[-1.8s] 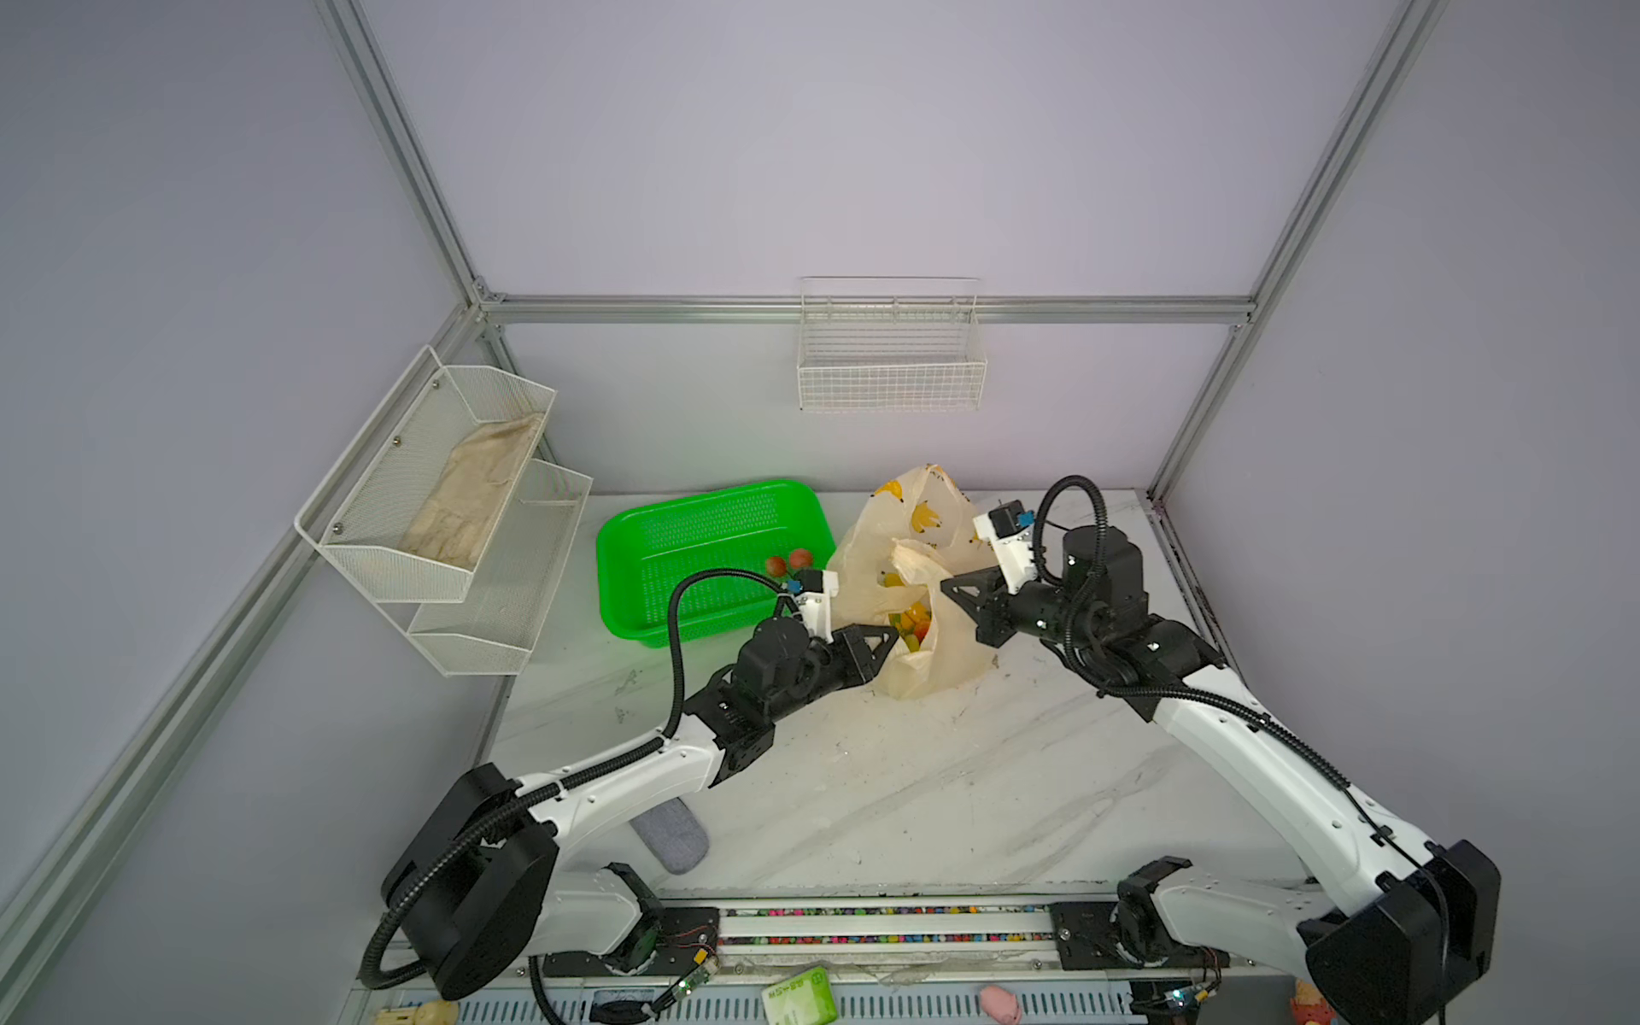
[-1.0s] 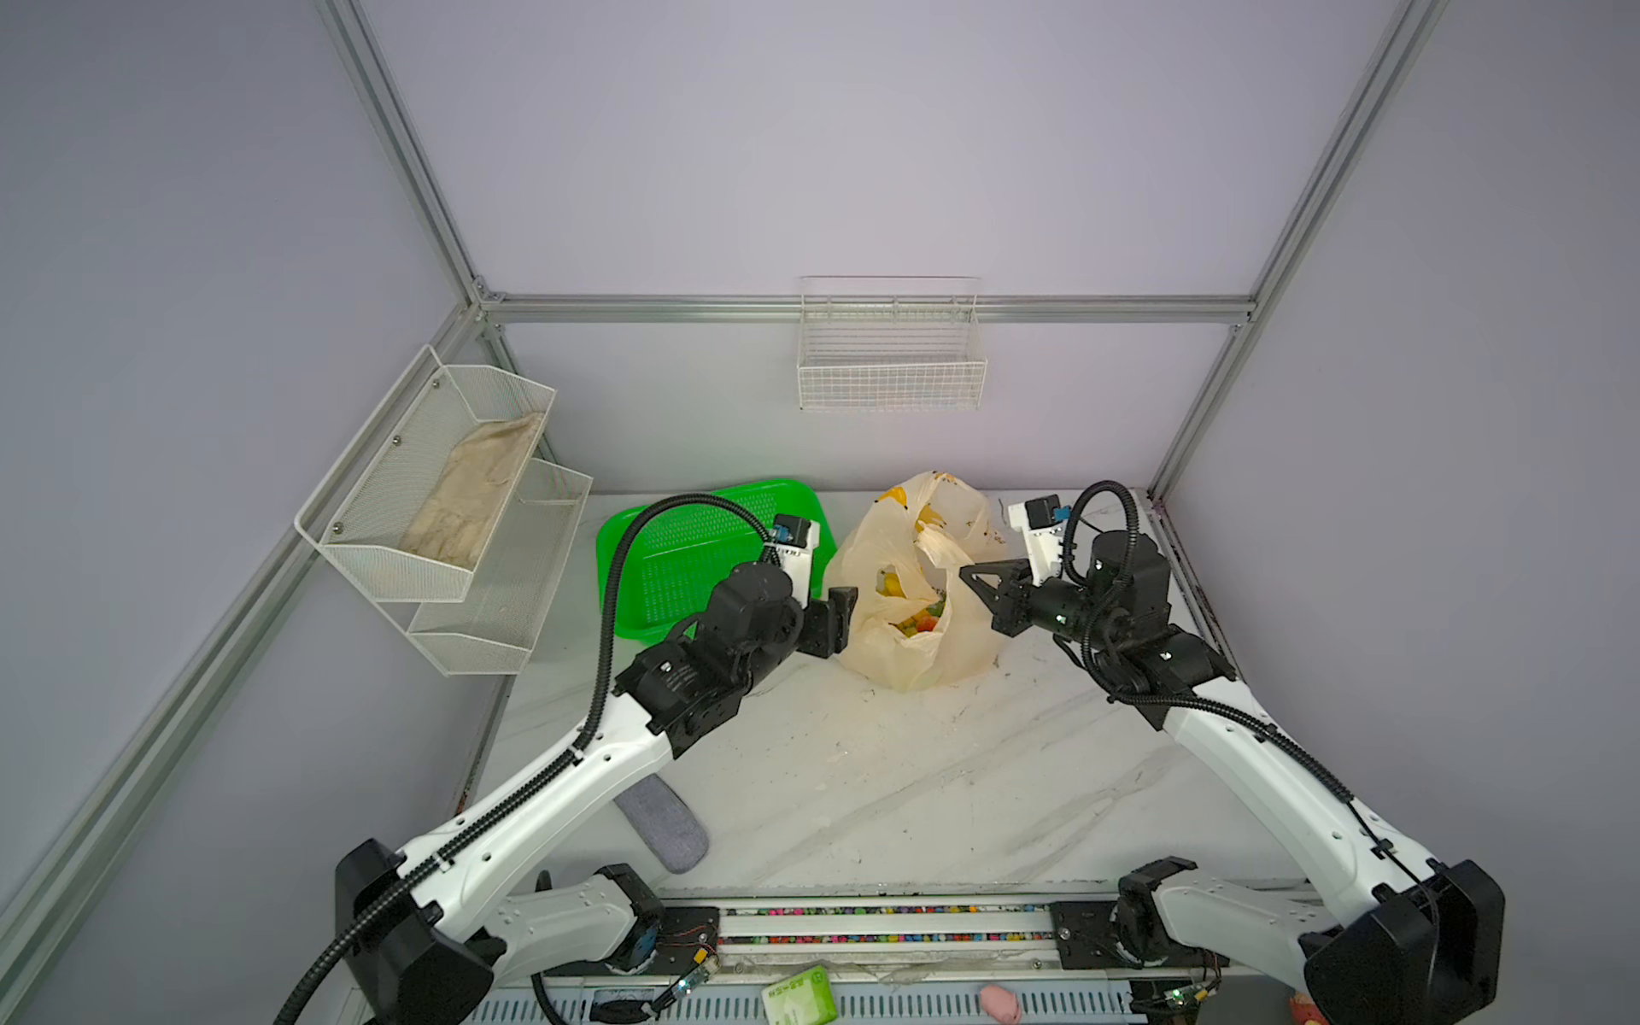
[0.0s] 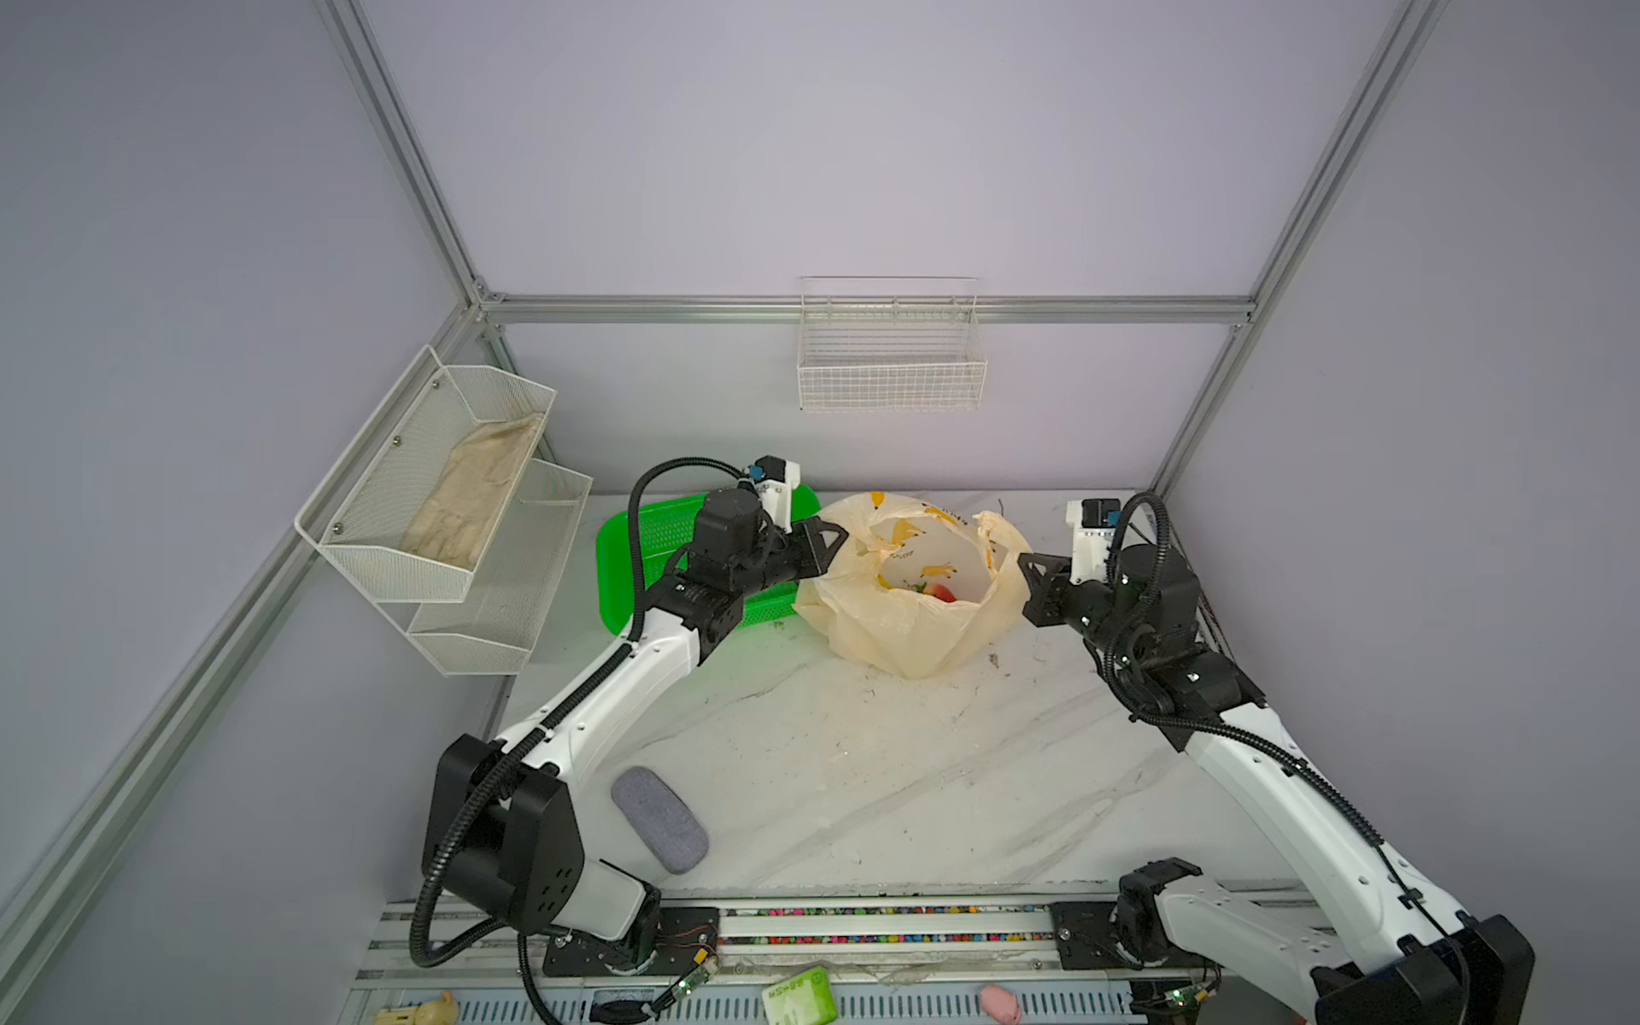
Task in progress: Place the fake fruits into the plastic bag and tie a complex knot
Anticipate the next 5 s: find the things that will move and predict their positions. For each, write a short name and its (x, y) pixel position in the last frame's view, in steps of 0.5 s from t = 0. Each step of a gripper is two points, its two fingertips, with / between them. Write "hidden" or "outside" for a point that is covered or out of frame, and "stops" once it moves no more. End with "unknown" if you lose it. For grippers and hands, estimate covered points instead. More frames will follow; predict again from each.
robot's left gripper: (847, 533)/(848, 533) (863, 546)/(864, 546) (862, 548)/(863, 548) (861, 552)/(862, 552) (861, 555)/(861, 554) (857, 557)/(858, 557) (806, 570)/(837, 564) (818, 549)/(847, 561) (835, 560)/(872, 577) (874, 581)/(875, 582) (867, 576)/(868, 576)
robot's right gripper: (1024, 557)/(1026, 557) (1018, 556)/(1042, 555) (924, 562)/(947, 543) (892, 566)/(917, 549) (888, 563)/(915, 541) (889, 559)/(890, 558) (879, 561)/(879, 560) (871, 537)/(871, 537) (871, 519)/(872, 519) (892, 509)/(895, 512) (936, 529)/(952, 513)

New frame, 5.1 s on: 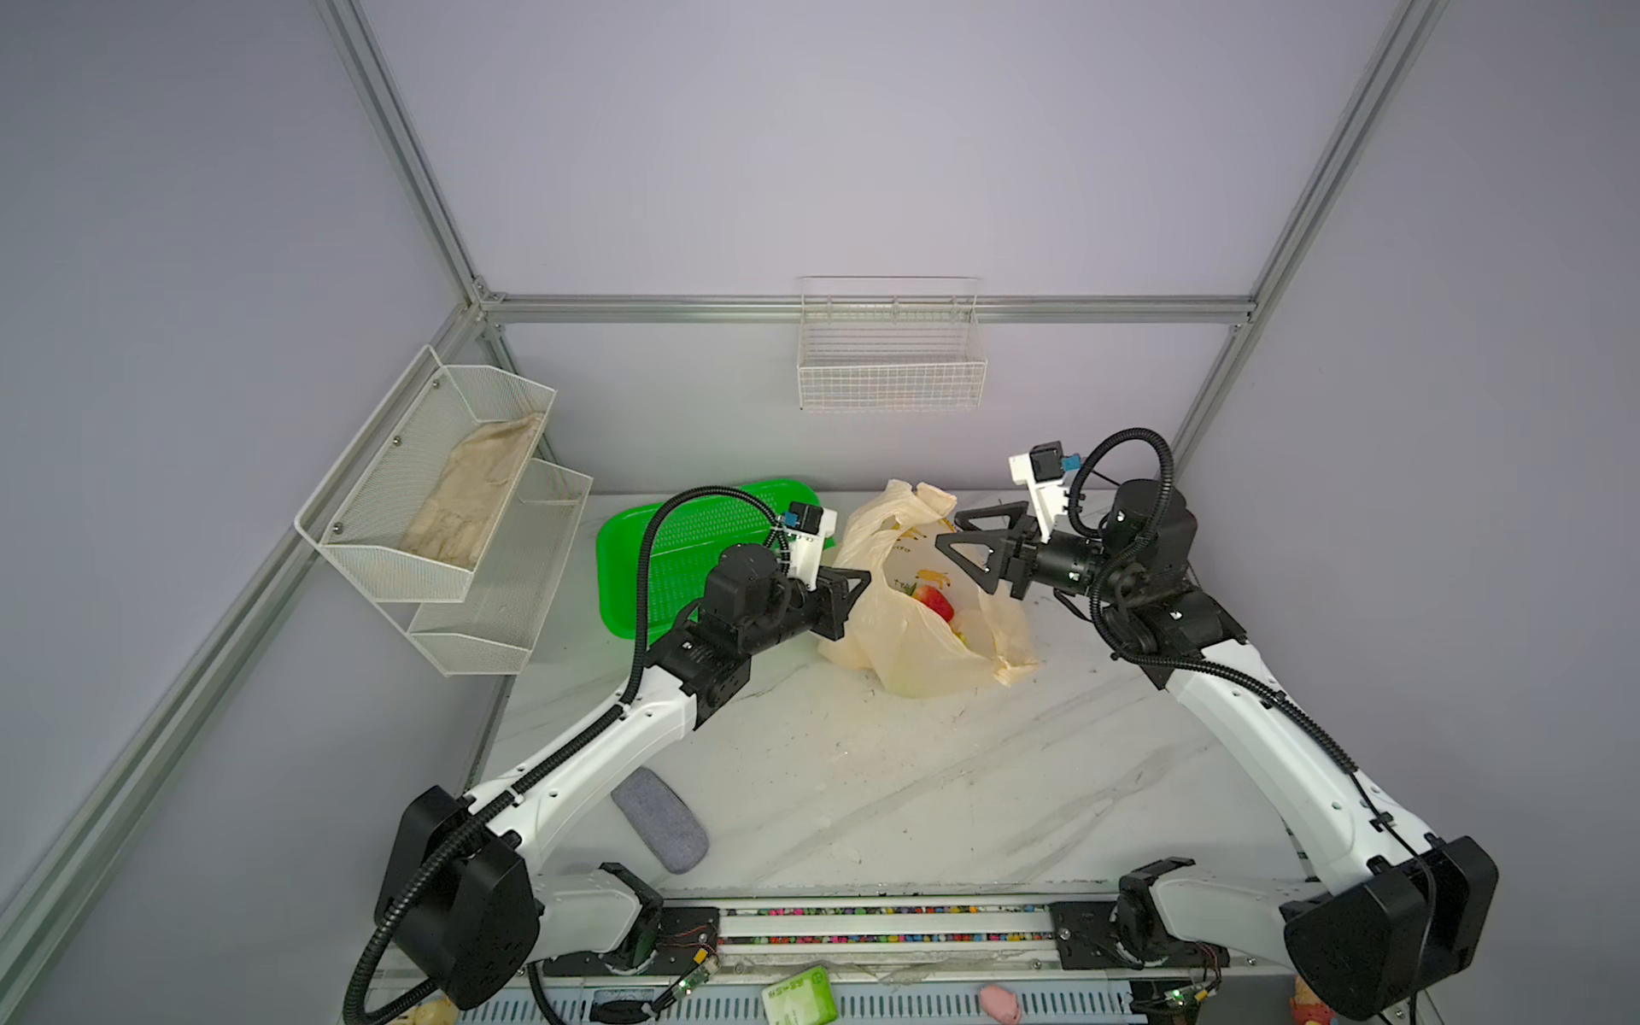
beige plastic bag: (925, 594) (925, 594) (925, 593) (924, 591) (921, 601) (912, 609) (911, 610) (912, 610) (903, 617) (887, 615) (878, 615)
robot's left gripper: (868, 576)/(869, 576) (868, 577)/(869, 577) (868, 577)/(868, 577) (867, 577)/(868, 577) (847, 577)/(853, 578) (806, 566)/(842, 580) (867, 590)/(893, 614) (880, 551)/(902, 570) (867, 553)/(869, 553) (826, 549)/(827, 549) (828, 549)/(829, 549)
robot's right gripper: (939, 539)/(956, 519) (939, 531)/(975, 496) (920, 520)/(951, 476) (914, 505)/(920, 489) (936, 556)/(936, 555) (914, 545)/(914, 545) (897, 536)/(897, 536) (893, 538)/(893, 538) (906, 526)/(920, 523) (893, 604)/(920, 576) (883, 691)/(917, 643)

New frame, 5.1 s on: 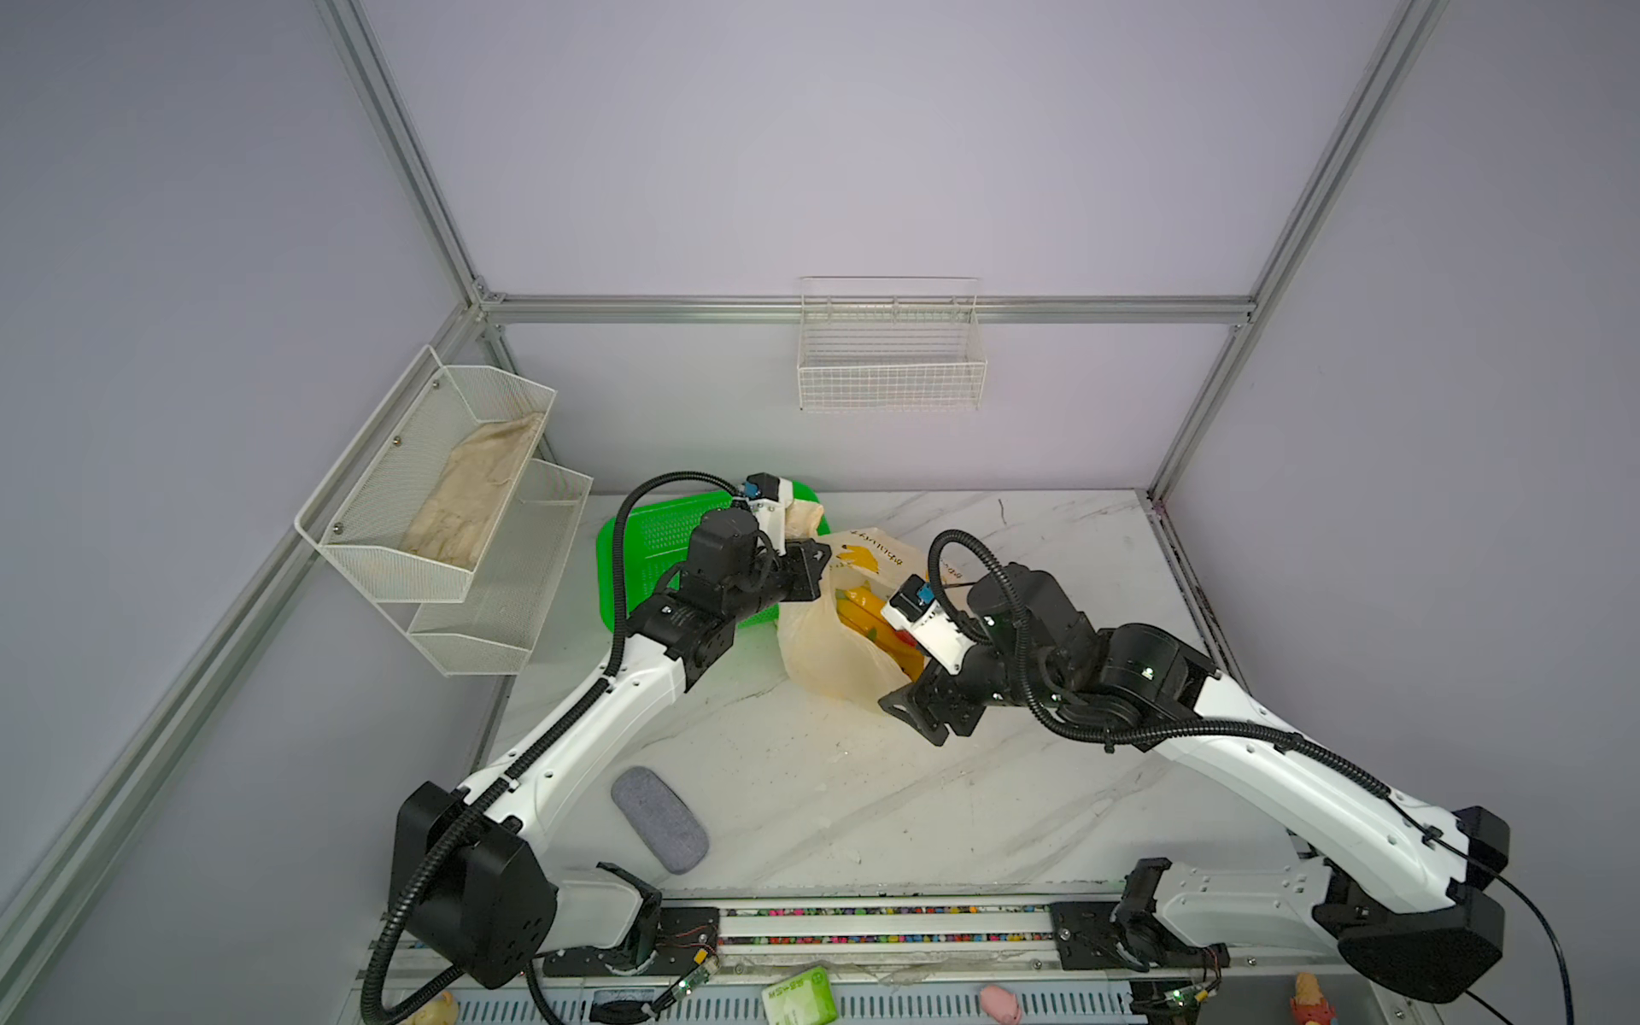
robot's left gripper: (828, 550)/(829, 550) (829, 552)/(830, 552) (827, 548)/(828, 548) (811, 516)/(812, 516) (826, 518)/(827, 518) (834, 541)/(835, 541) (830, 542)/(831, 542) (830, 551)/(831, 551) (793, 564)/(827, 575) (765, 478)/(824, 509) (819, 475)/(867, 505)
robot's right gripper: (883, 702)/(918, 649) (905, 692)/(938, 650) (935, 615)/(938, 614) (1019, 455)/(1021, 455) (982, 491)/(986, 491) (903, 474)/(944, 452) (867, 570)/(898, 523) (824, 604)/(825, 602) stops

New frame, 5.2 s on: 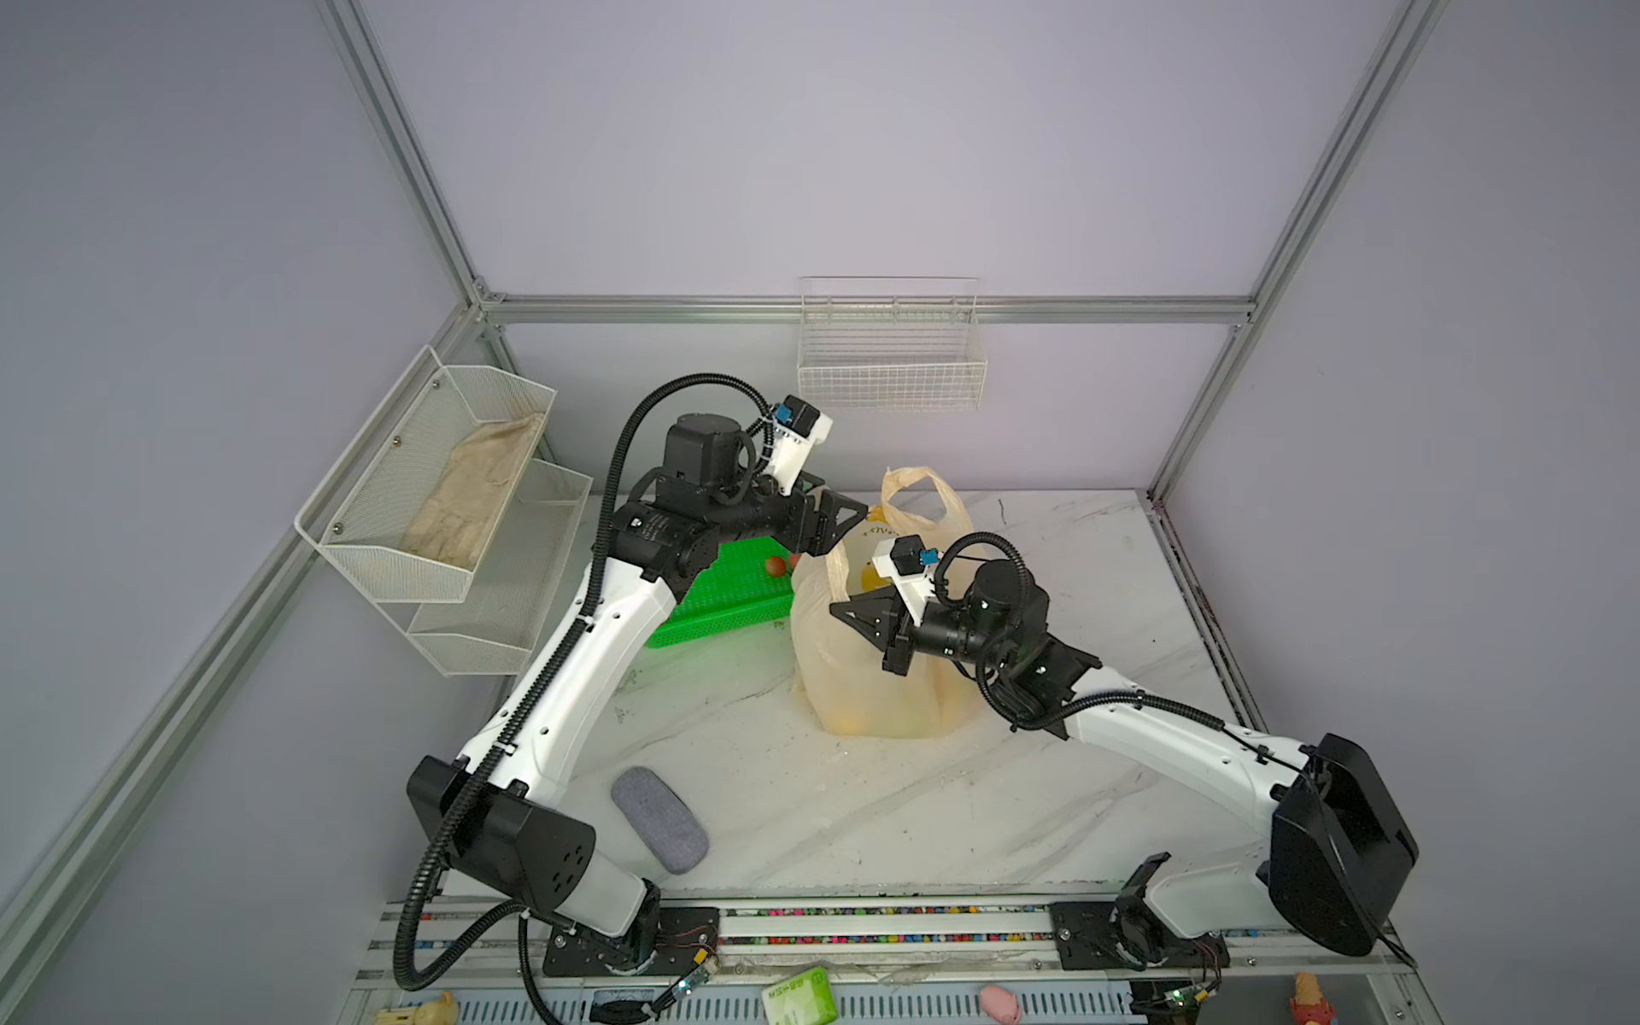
beige plastic bag: (889, 618) (897, 617) (906, 616) (896, 625) (892, 639) (892, 646) stops
robot's left gripper: (826, 485)/(865, 510) (845, 497)/(850, 500) (845, 505)/(846, 506) (841, 506)/(842, 507) (822, 507)/(841, 516) (819, 521)/(848, 567) (852, 553)/(861, 581) (860, 565)/(860, 565) (860, 555)/(861, 555) stops
robot's right gripper: (831, 608)/(831, 607) (837, 580)/(843, 574) (837, 592)/(876, 540) (801, 595)/(829, 538) (818, 605)/(819, 603) (836, 630)/(836, 629) (839, 643)/(839, 641) (852, 625)/(868, 589) (815, 601)/(846, 581) (827, 599)/(856, 588) (825, 591)/(853, 580)

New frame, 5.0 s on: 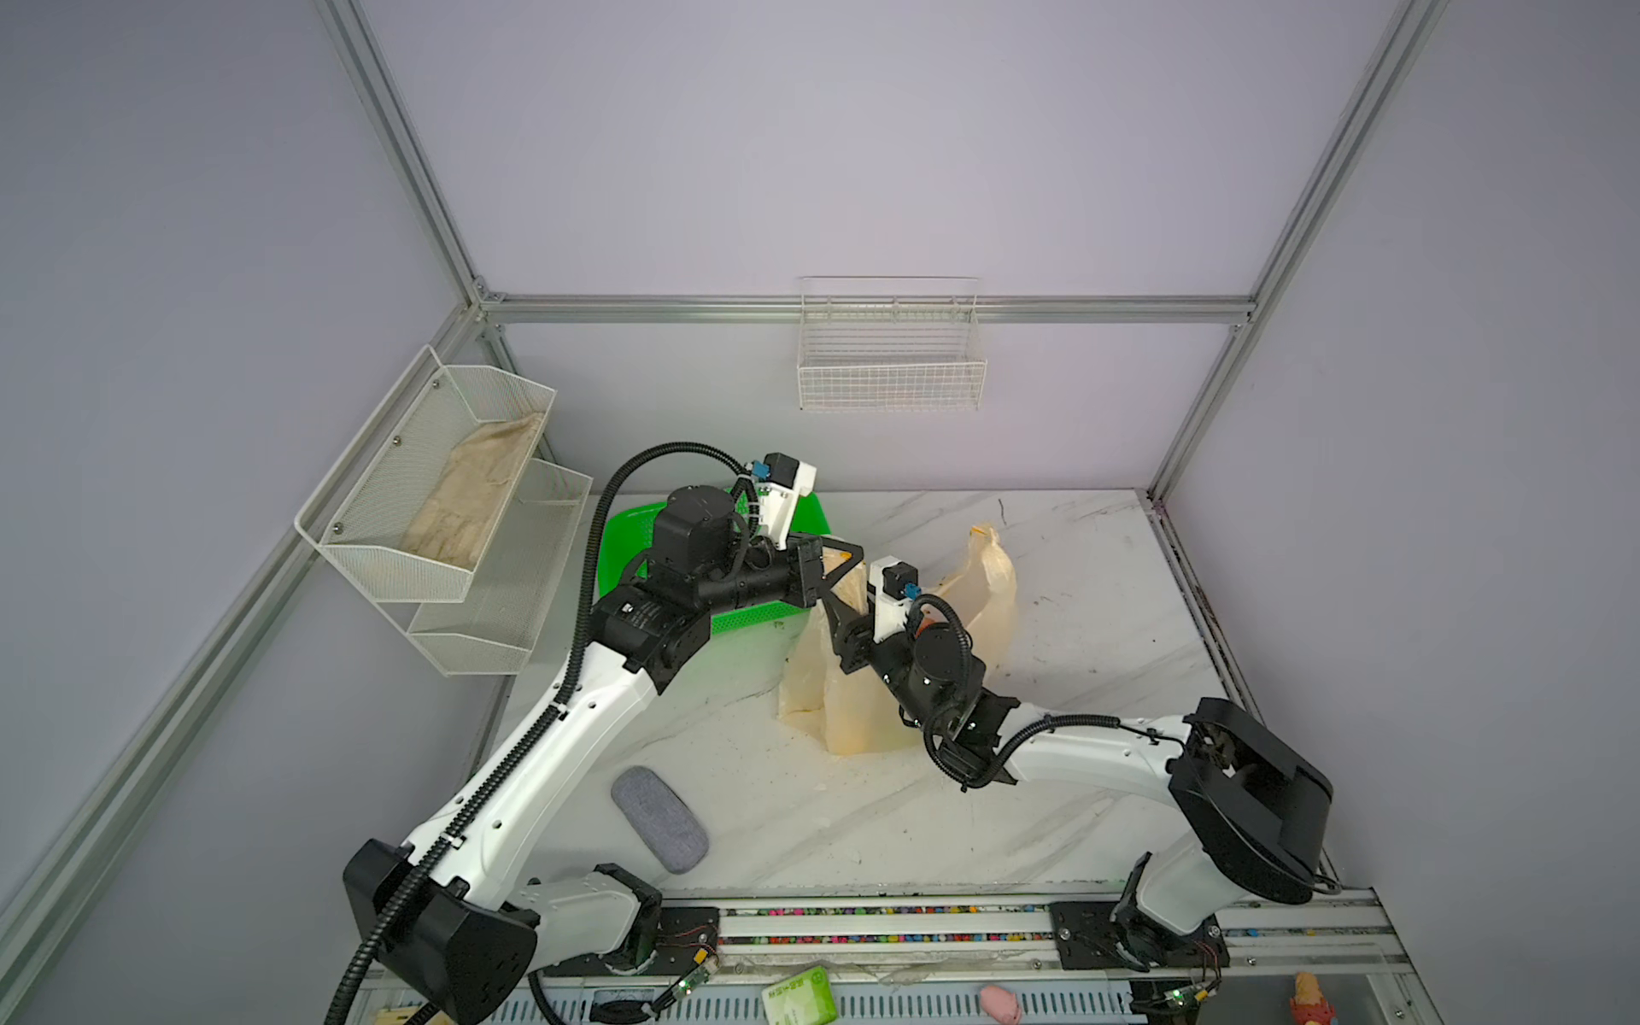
robot's left gripper: (861, 552)/(862, 552) (851, 550)/(852, 550) (826, 539)/(827, 539) (820, 534)/(821, 535) (818, 534)/(819, 534) (815, 519)/(816, 519) (763, 499)/(800, 498) (845, 499)/(892, 519) (905, 524)/(947, 544) (932, 530)/(935, 531) (928, 531)/(928, 531)
robot's right gripper: (825, 591)/(853, 580) (814, 604)/(864, 578) (806, 587)/(858, 536) (903, 563)/(960, 515) (929, 602)/(982, 566) (934, 584)/(946, 576) (920, 567)/(923, 566) (919, 563)/(921, 562) (918, 569)/(920, 569) (918, 572)/(931, 568) (924, 579)/(978, 546)

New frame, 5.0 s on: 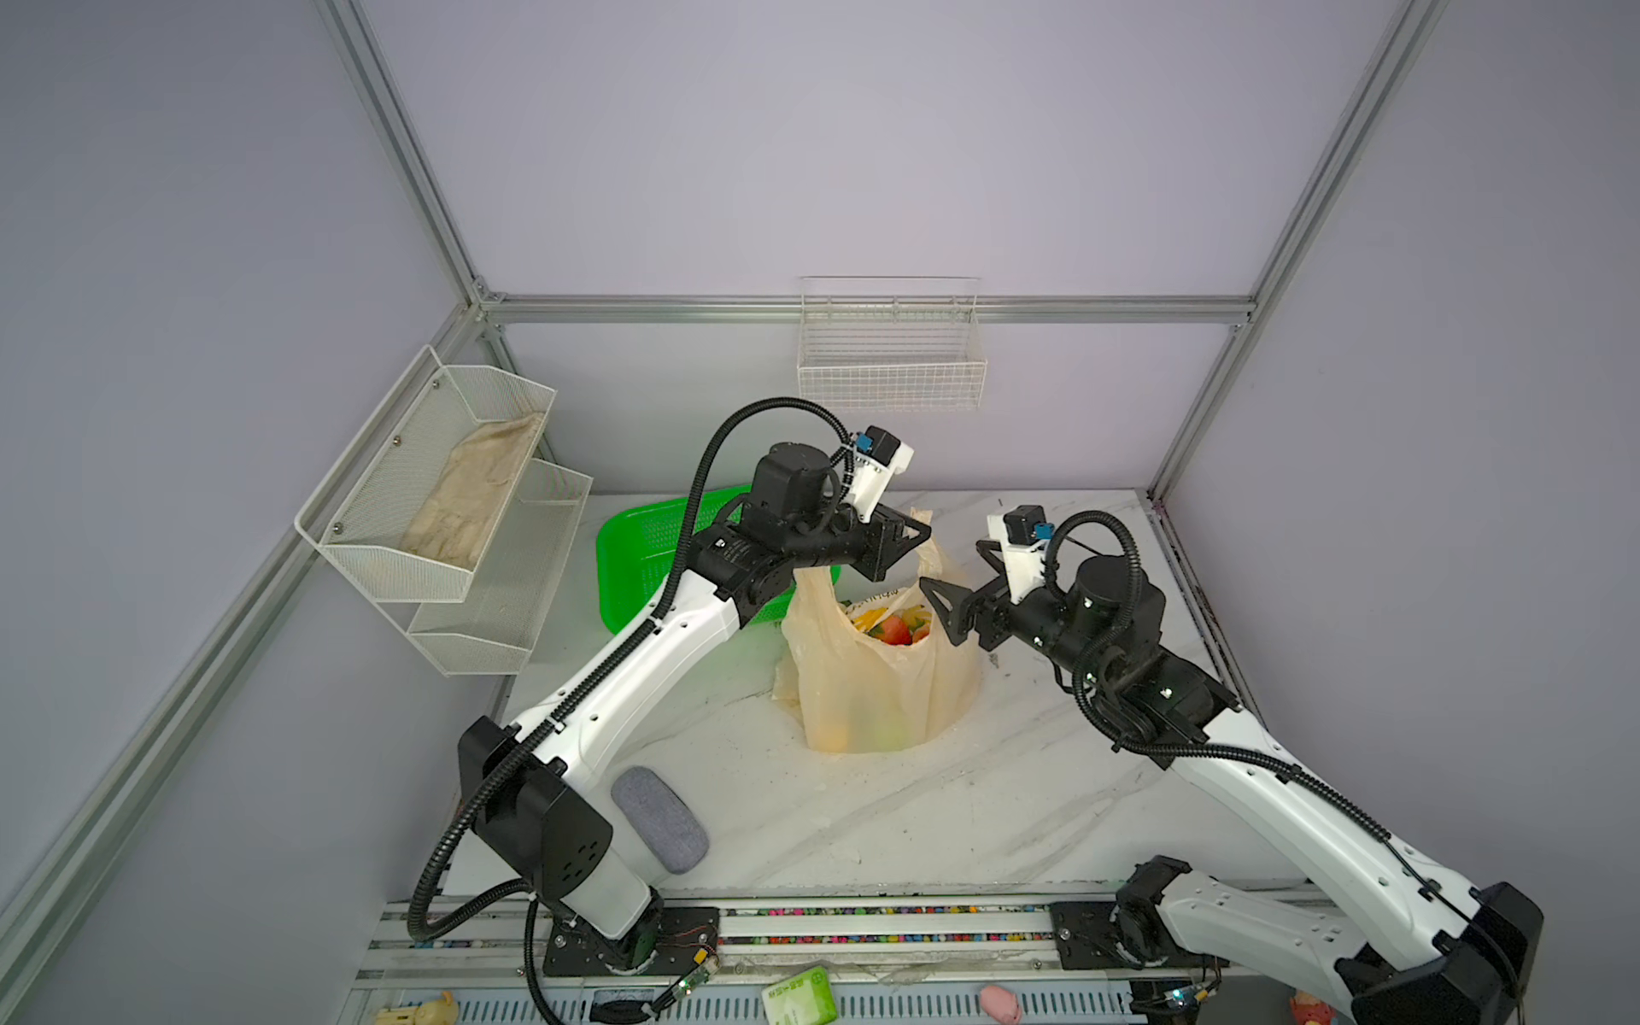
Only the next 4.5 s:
robot's left gripper: (928, 531)/(928, 531) (925, 530)/(926, 530) (922, 534)/(923, 535) (928, 529)/(929, 530) (930, 531)/(930, 531) (916, 535)/(917, 535) (914, 543)/(915, 544) (910, 544)/(911, 545) (891, 534)/(909, 542) (769, 530)/(812, 557)
robot's right gripper: (924, 579)/(978, 546) (912, 574)/(935, 539) (928, 625)/(936, 614) (905, 589)/(943, 556) (912, 545)/(928, 539) (909, 598)/(937, 578) (920, 574)/(942, 526) (895, 582)/(895, 572) (906, 600)/(906, 599) (912, 583)/(912, 582)

